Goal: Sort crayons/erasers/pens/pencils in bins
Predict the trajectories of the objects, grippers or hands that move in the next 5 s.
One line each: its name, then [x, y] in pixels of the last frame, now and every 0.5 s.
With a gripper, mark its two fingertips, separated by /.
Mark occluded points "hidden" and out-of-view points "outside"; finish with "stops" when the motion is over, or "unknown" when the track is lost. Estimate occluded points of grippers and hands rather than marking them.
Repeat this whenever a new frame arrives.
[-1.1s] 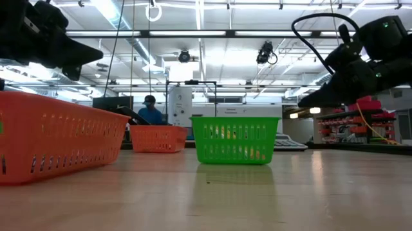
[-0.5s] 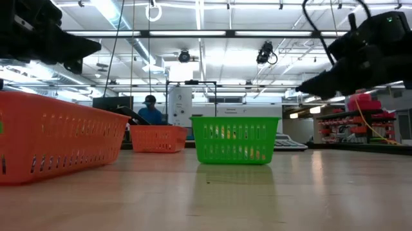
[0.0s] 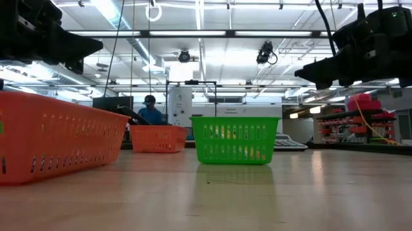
robot's right gripper: [302, 69]/[295, 73] [299, 93]/[295, 96] [307, 91]/[304, 93] [310, 89]/[310, 90] [310, 69]/[309, 70] [311, 74]/[310, 75] stops

